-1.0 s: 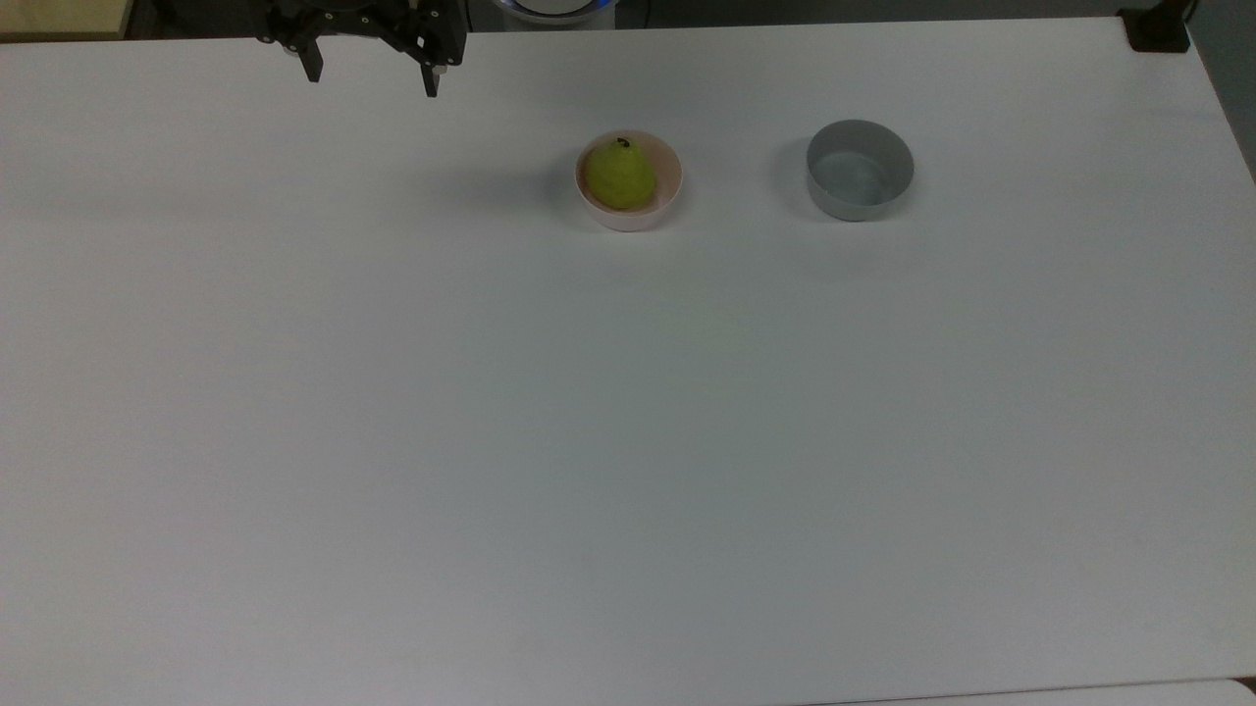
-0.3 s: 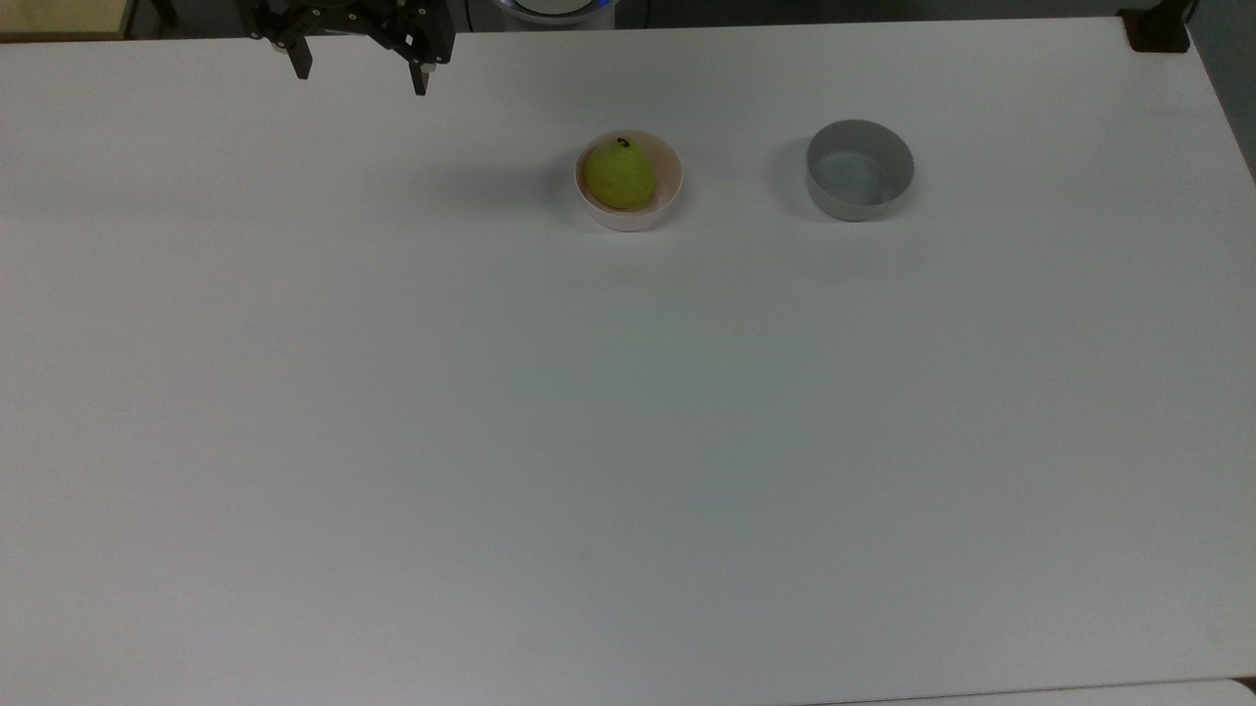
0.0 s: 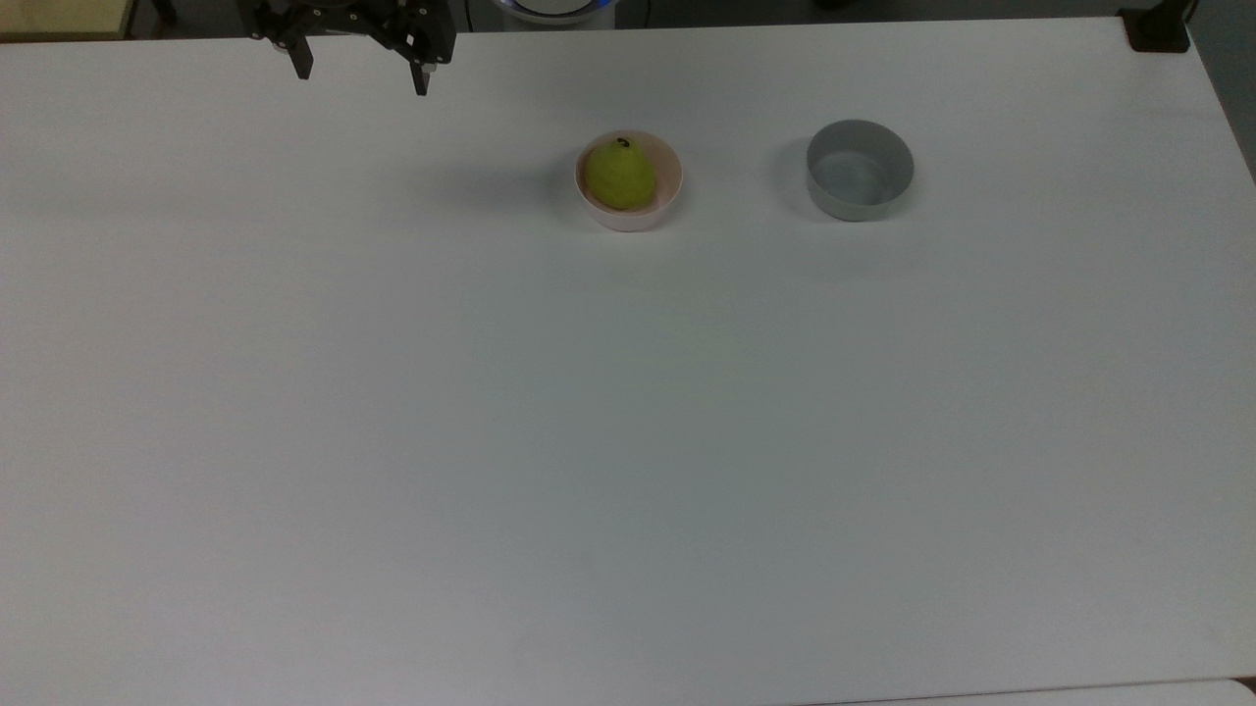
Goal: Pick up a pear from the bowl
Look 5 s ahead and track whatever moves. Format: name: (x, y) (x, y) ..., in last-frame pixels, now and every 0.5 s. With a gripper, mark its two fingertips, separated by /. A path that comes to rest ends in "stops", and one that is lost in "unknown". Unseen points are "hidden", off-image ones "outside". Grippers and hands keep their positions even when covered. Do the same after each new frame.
green pear: (620, 175) (620, 175) (620, 175) (620, 175) (620, 175) (620, 175) (620, 175) (621, 175) (623, 162) (625, 134) (607, 123)
gripper: (308, 79)/(417, 92) (354, 87)/(464, 94) (505, 76)/(614, 65) (560, 80)/(660, 57) (589, 120)/(671, 89) (589, 149)/(660, 116) (592, 177)/(657, 144) (604, 176)/(647, 154) (604, 176)/(648, 153) (604, 139)/(651, 116) (596, 114)/(647, 91)

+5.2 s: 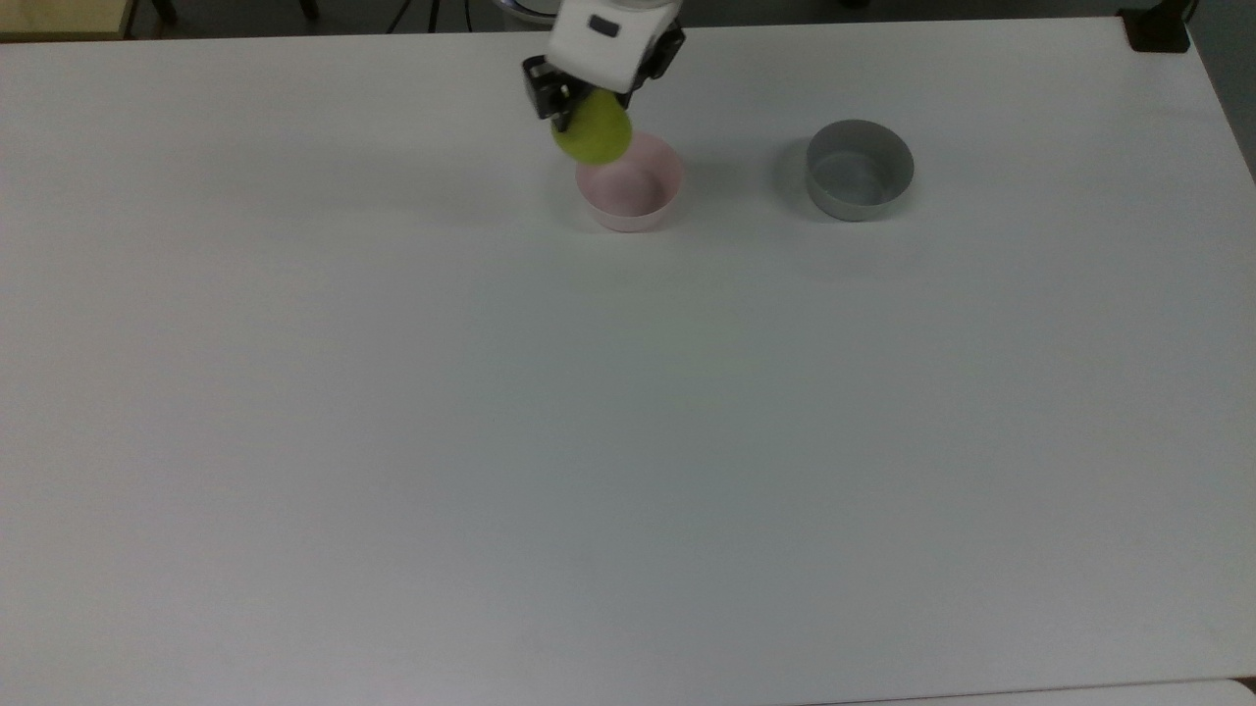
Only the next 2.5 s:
green pear: (591, 126) (514, 177) (486, 217) (502, 266) (511, 296) (512, 302)
gripper: (563, 124)/(619, 104) (453, 171)/(516, 159) (451, 214)/(513, 202) (473, 266)/(531, 254) (479, 289)/(535, 277) (469, 292)/(552, 273)

